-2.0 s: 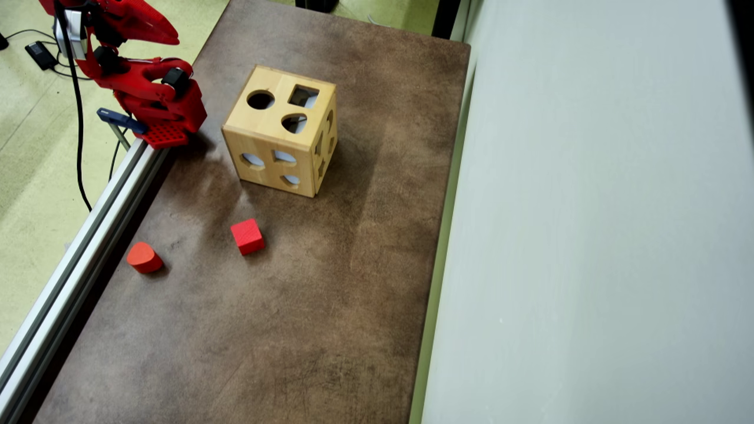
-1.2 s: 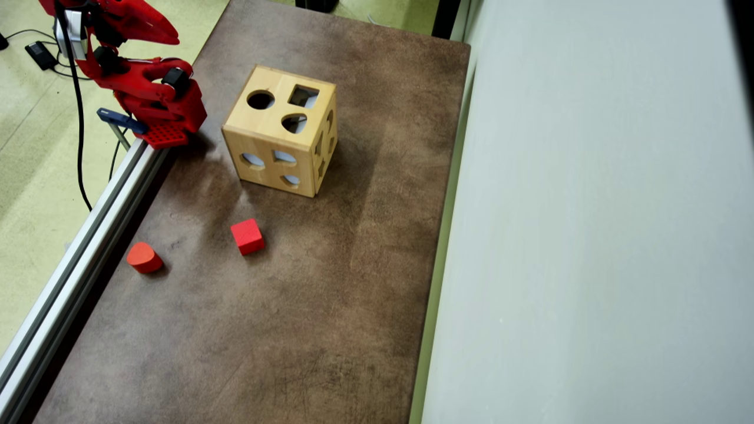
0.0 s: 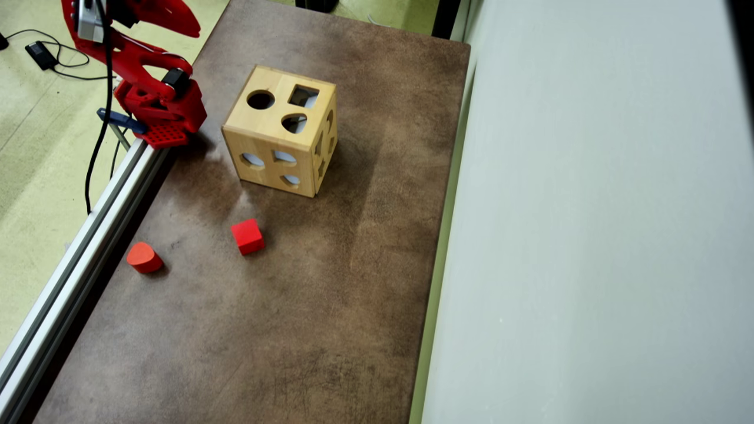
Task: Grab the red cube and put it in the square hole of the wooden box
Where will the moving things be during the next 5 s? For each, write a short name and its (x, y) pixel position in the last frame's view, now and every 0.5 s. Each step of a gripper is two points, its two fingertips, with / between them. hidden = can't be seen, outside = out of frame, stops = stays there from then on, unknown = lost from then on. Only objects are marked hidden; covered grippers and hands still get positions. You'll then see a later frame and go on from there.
gripper: (208, 43)/(209, 41) (218, 148)/(220, 147) (232, 218)/(232, 215) (244, 240)/(245, 237) (256, 234)/(255, 231) (250, 235)/(250, 232) (250, 235)/(249, 232) (238, 236)/(232, 205) (231, 239)/(227, 207) (239, 240)/(233, 208) (240, 241)/(234, 210)

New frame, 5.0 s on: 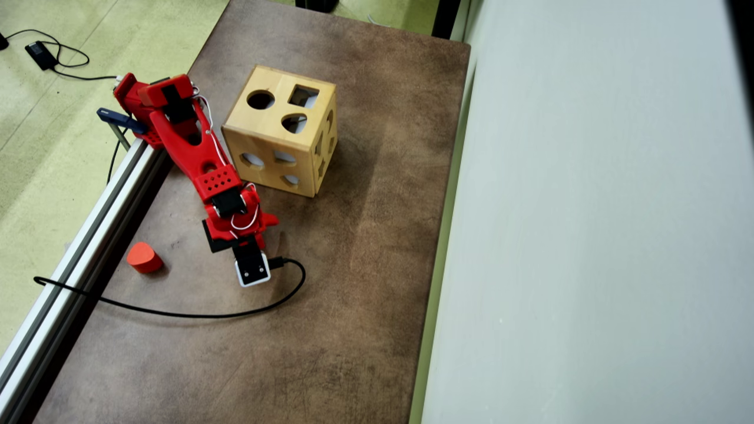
red cube: (247, 237) (247, 237) (239, 216) (231, 195) (225, 166) (273, 101) (295, 77) (299, 92) stops
gripper: (240, 241)/(234, 210) (244, 248)/(239, 218) (247, 248)/(244, 232) (228, 221)/(229, 204) (215, 174)/(227, 161) (271, 107)/(283, 94) (283, 85)/(292, 72) (281, 104)/(292, 93) (287, 101)/(297, 89) (290, 93)/(297, 81) (289, 96)/(296, 83)

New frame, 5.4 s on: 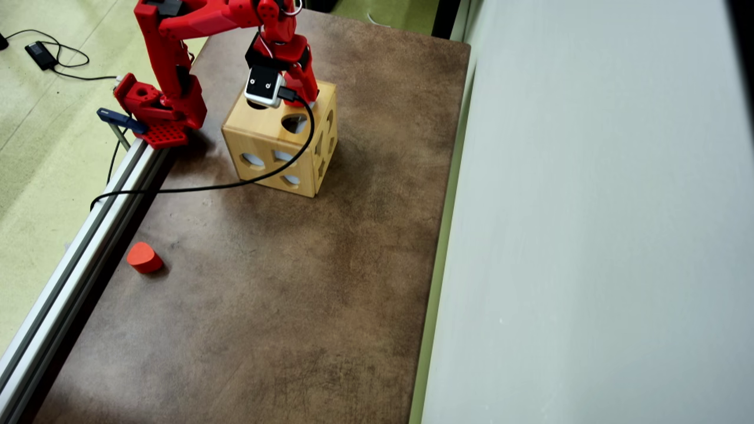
gripper: (288, 100)/(296, 88) (288, 99)/(296, 87) (289, 95)/(297, 83) (290, 94)/(297, 82) (292, 92)/(300, 80) (292, 92)/(300, 80) (289, 93)/(300, 80) (288, 82)/(299, 67) outside (163, 8)/outside (156, 18)/outside

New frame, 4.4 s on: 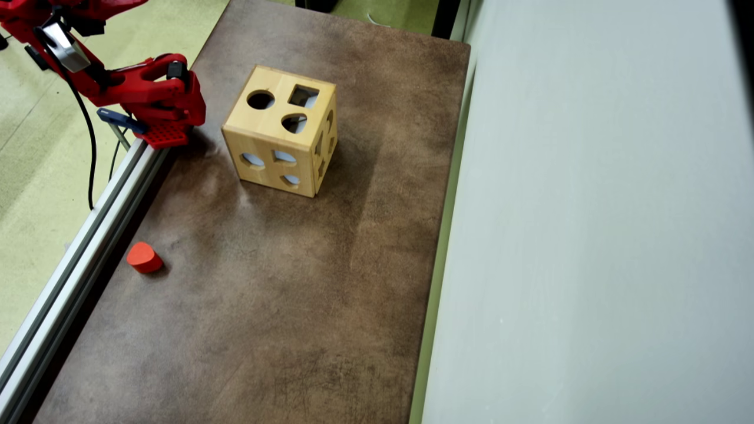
gripper: (163, 5)/outside (156, 18)/outside (172, 37)/(173, 36) (181, 47)/(182, 46) stops

